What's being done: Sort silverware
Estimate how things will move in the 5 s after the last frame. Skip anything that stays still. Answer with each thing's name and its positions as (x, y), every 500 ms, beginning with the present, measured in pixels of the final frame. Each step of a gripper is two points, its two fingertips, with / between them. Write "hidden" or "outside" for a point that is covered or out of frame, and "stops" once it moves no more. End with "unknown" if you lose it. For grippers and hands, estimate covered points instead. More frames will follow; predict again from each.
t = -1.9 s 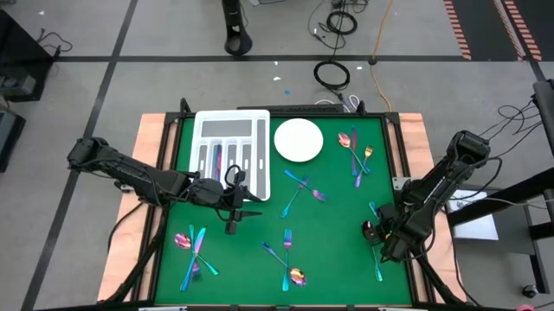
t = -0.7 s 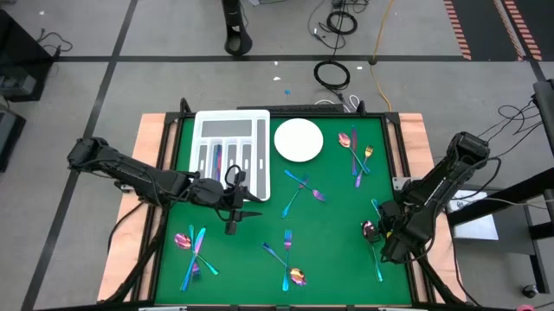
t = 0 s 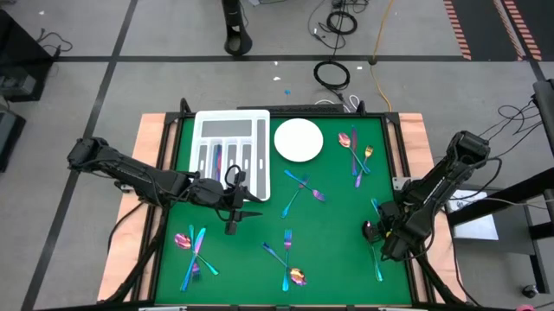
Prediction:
robot's right gripper: (383, 226)/(386, 225) (382, 223)/(383, 223) (380, 222)/(380, 222) (374, 225)/(378, 223) (372, 226)/(379, 223) (375, 226)/(379, 224) (377, 224)/(377, 224) (376, 219)/(376, 219) (369, 211)/(374, 210) (372, 223)/(380, 220) (375, 228)/(378, 227)

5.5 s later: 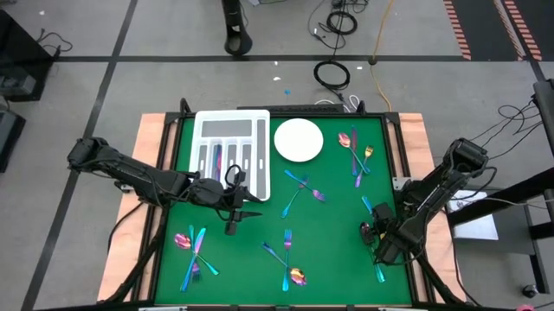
robot's right gripper: (379, 225)/(379, 224) (377, 222)/(377, 222) (374, 221)/(381, 219) (375, 223)/(377, 222) (375, 222)/(376, 221) (372, 219)/(373, 219) (362, 209)/(365, 207) (356, 202)/(364, 199) (359, 203)/(365, 201) (361, 202)/(362, 201) (357, 199)/(358, 199)

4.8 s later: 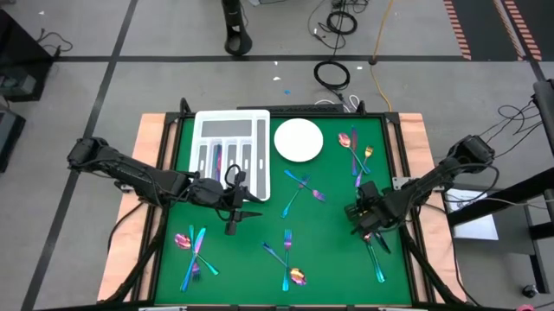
robot's right gripper: (359, 201)/(360, 200) (357, 199)/(357, 199) (354, 211)/(359, 208) (357, 213)/(363, 210) (361, 211)/(364, 210) (363, 207)/(364, 207) (364, 204)/(365, 204) (365, 204)/(366, 204) (367, 206)/(367, 206) (370, 206)/(370, 206) (356, 203)/(356, 203)

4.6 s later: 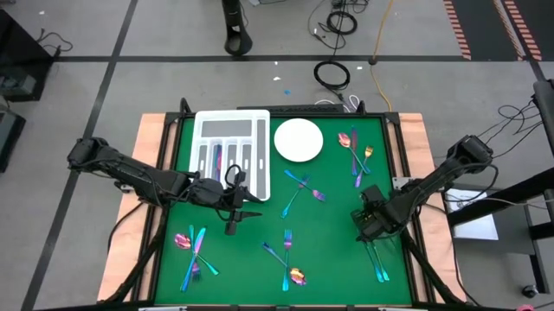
iridescent table knife: (377, 222) (357, 227) (340, 228) (330, 224) (320, 219) (316, 217) (315, 215) (313, 214) (312, 216) (309, 219) (308, 219)
robot's left gripper: (264, 204)/(263, 214) (271, 206)/(269, 217) (294, 208)/(292, 219) (301, 212)/(300, 223) (304, 221)/(301, 228) (312, 214)/(309, 214) (310, 222)/(307, 221) (314, 223)/(312, 220) (316, 220)/(314, 217) stops
robot's right gripper: (370, 204)/(370, 204) (350, 205)/(350, 205) (319, 219)/(319, 219) (309, 212)/(309, 212) (305, 203)/(305, 203) (298, 207)/(298, 207) (301, 197)/(301, 197) (300, 199)/(300, 199) (299, 203)/(299, 203) stops

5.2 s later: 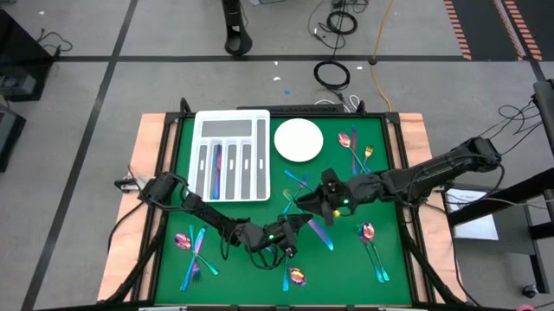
iridescent table knife: (308, 219) (304, 213) (279, 192) (226, 164) (222, 165) (217, 166) (215, 167) (216, 169) stops
robot's left gripper: (313, 215)/(313, 215) (310, 210)/(310, 210) (281, 179)/(281, 180) (243, 144)/(243, 145) (230, 148)/(231, 148) (213, 160)/(214, 160) (218, 170)/(218, 170) (216, 167)/(216, 167) (217, 169)/(219, 169) (216, 166)/(223, 167) (235, 172)/(240, 176)
robot's right gripper: (297, 206)/(298, 202) (319, 182)/(323, 174) (323, 175)/(329, 168) (325, 176)/(330, 169) (324, 176)/(330, 169) (324, 178)/(329, 170) (322, 177)/(327, 169) (320, 178)/(325, 170) (320, 180)/(325, 171) stops

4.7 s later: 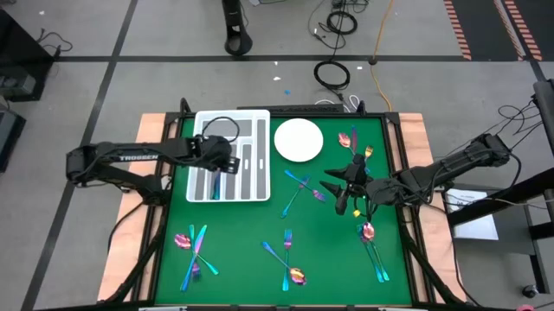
robot's left gripper: (225, 164)/(231, 165) (238, 183)/(243, 189) (235, 214)/(238, 221) (222, 244)/(226, 250) (204, 263)/(209, 268) (185, 268)/(191, 272) (184, 266)/(191, 271) (185, 266)/(191, 270) (184, 267)/(191, 272) (186, 265)/(192, 269) (189, 265)/(191, 267)
robot's right gripper: (320, 181)/(324, 172) (319, 189)/(322, 180) (318, 196)/(321, 187) (320, 201)/(322, 192) (322, 214)/(323, 204) (320, 210)/(321, 200) stops

